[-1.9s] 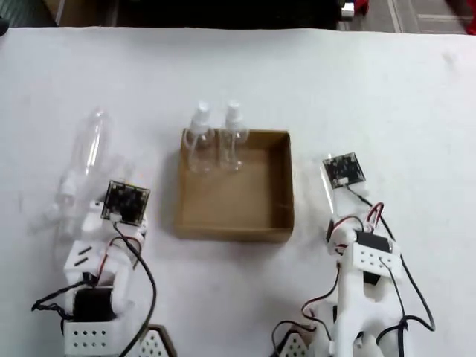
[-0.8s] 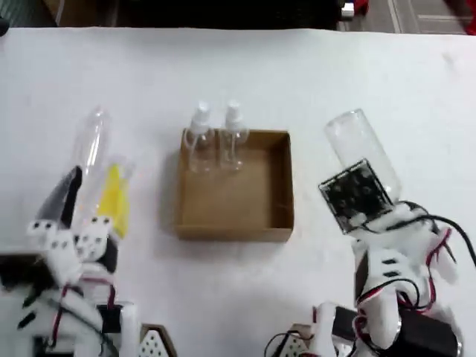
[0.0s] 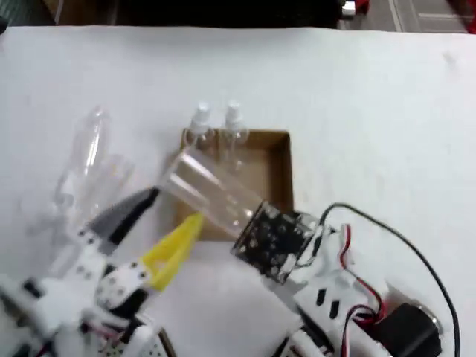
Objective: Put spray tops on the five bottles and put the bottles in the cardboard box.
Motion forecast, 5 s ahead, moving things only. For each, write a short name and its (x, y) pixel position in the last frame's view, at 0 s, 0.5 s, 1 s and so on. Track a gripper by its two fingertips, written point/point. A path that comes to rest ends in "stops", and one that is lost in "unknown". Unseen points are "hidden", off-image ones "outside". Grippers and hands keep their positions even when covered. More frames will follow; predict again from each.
clear plastic bottle: (217, 196) (224, 206) (238, 205) (244, 190) (274, 156) (279, 144) (270, 144) (265, 145) stops
left gripper: (158, 188)/(202, 213) (170, 177)/(212, 193) (158, 178)/(200, 189) (168, 185)/(206, 196) (113, 181)/(147, 179) (80, 177)/(113, 167) (79, 176)/(113, 165) (80, 177)/(114, 164) stops
right gripper: (249, 230)/(261, 212) (254, 237)/(266, 218) (257, 235)/(272, 214) (256, 214)/(273, 195) (278, 165)/(294, 153) (276, 137)/(292, 129) (266, 133)/(282, 125) (260, 132)/(277, 124) (257, 131)/(274, 123) (259, 128)/(280, 120) (280, 147)/(299, 141)

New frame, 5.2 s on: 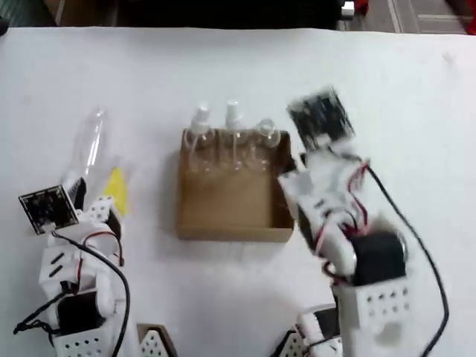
clear plastic bottle: (91, 144) (91, 144) (91, 144) (91, 144) (91, 144) (91, 144) (91, 144) (91, 144) (93, 141) (103, 139) (98, 139)
clear plastic bottle: (105, 188) (105, 188) (105, 188) (105, 188) (105, 188) (105, 188) (105, 188) (105, 188) (111, 192) (127, 200) (133, 205)
white spray top: hidden hidden hidden hidden (51, 216) (51, 216) (51, 215) (53, 214) (51, 202) (71, 188) (112, 178)
left gripper: (82, 177)/(117, 167) (94, 175)/(129, 167) (73, 170)/(85, 168) (44, 177)/(51, 177) (12, 201)/(25, 205) (17, 223)/(35, 233) (30, 216)/(44, 232) (39, 214)/(49, 232) (36, 203)/(45, 218) (51, 196)/(66, 207) (92, 189)/(111, 198)
right gripper: (289, 158)/(306, 152) (296, 174)/(311, 173) (320, 169)/(329, 169) (321, 168)/(329, 168) (320, 170)/(327, 170) (320, 171)/(327, 171) (318, 171)/(326, 171) (315, 171)/(323, 170) (314, 171)/(322, 170) (315, 171)/(324, 171) (323, 173)/(332, 173)

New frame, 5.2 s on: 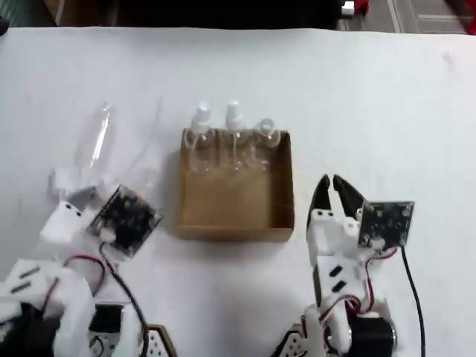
white spray top: (129, 173) (203, 184) (210, 184) (223, 195) (234, 204) (233, 204) (236, 208) (239, 213) (247, 223) (242, 221) (238, 219)
left gripper: (109, 186)/(129, 195) (183, 191)/(204, 206) (193, 194)/(213, 208) (200, 206)/(218, 220) (206, 216)/(222, 231) (207, 214)/(220, 230) (210, 216)/(223, 233) (214, 219)/(228, 237) (223, 227)/(234, 243) (220, 227)/(231, 244) (218, 226)/(229, 244)
right gripper: (326, 174)/(335, 174) (302, 175)/(312, 173) (209, 221)/(214, 213) (221, 201)/(227, 195) (232, 185)/(238, 181) (236, 189)/(241, 186) (252, 195)/(257, 192) (270, 202)/(275, 199) (260, 194)/(266, 191) (257, 194)/(263, 191) (257, 196)/(263, 192)

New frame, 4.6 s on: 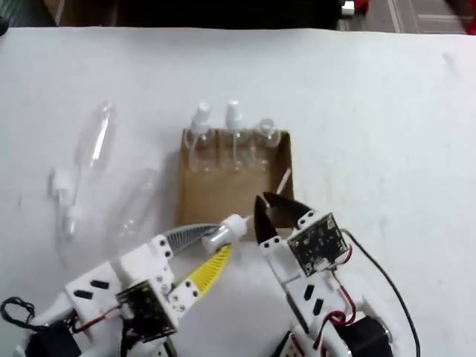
white spray top: (241, 219) (238, 219) (236, 219) (236, 219) (225, 227) (226, 274) (251, 329) (251, 329) (251, 329) (246, 331) (240, 333)
left gripper: (219, 226)/(230, 244) (217, 226)/(228, 243) (216, 225)/(228, 243) (216, 225)/(228, 243) (212, 222)/(221, 235) (208, 220)/(213, 225) (209, 221)/(213, 226) (160, 178)/(165, 181) (113, 165)/(119, 167) (76, 161)/(82, 162) (24, 168)/(30, 167)
right gripper: (257, 195)/(263, 192) (257, 196)/(263, 192) (257, 196)/(263, 193) (257, 196)/(263, 193) (257, 196)/(263, 193) (271, 192)/(278, 188) (297, 184)/(304, 181) (329, 166)/(337, 165) (277, 199)/(284, 194) (253, 262)/(259, 253) (245, 296)/(250, 287)

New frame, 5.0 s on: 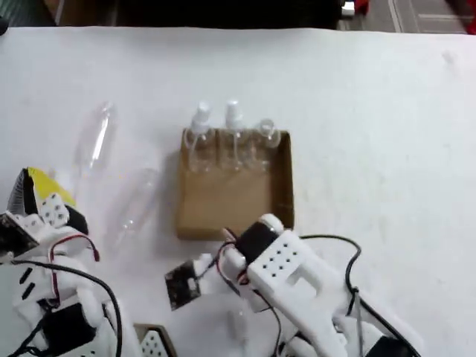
white spray top: (240, 333) (240, 333) (238, 335) (237, 333) (236, 331) (236, 329) hidden hidden hidden hidden (237, 346)
left gripper: (24, 168)/(30, 167) (18, 167)/(24, 167) (1, 170)/(7, 168) (3, 169)/(9, 167) (5, 167)/(11, 166) (6, 168)/(11, 166) (3, 174)/(5, 171) (0, 178)/(0, 175) (0, 177)/(2, 174) stops
right gripper: (245, 296)/(250, 287) (244, 303)/(254, 296) (235, 323)/(251, 320) (232, 307)/(247, 301) (228, 290)/(243, 283) (225, 282)/(239, 273) (226, 304)/(239, 293) (228, 319)/(240, 308) (234, 310)/(245, 298) (240, 300)/(251, 289) (241, 303)/(252, 293)

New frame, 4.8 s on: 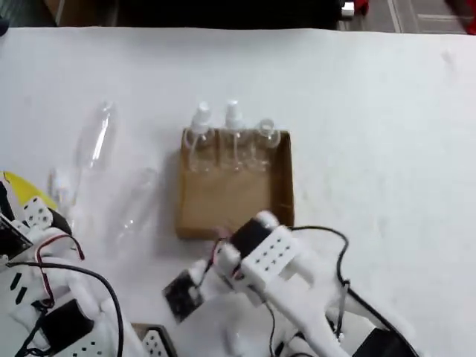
white spray top: (237, 346) hidden hidden hidden hidden (225, 347) (225, 347) hidden hidden hidden (255, 347)
left gripper: (0, 175)/(4, 172) (0, 176)/(4, 172) (0, 177)/(4, 173) (0, 180)/(6, 174) (0, 182)/(8, 176) (0, 182)/(10, 176) (1, 183)/(9, 178) (0, 190)/(0, 184) (0, 190)/(0, 184) (0, 188)/(2, 182) (0, 187)/(3, 181)
right gripper: (244, 295)/(254, 283) (236, 316)/(249, 308) (230, 334)/(245, 328) (231, 332)/(247, 326) (237, 316)/(252, 309) (228, 321)/(238, 307) (227, 326)/(232, 310) (222, 345)/(225, 329) (235, 335)/(239, 322) (245, 333)/(252, 323) (254, 330)/(265, 325)

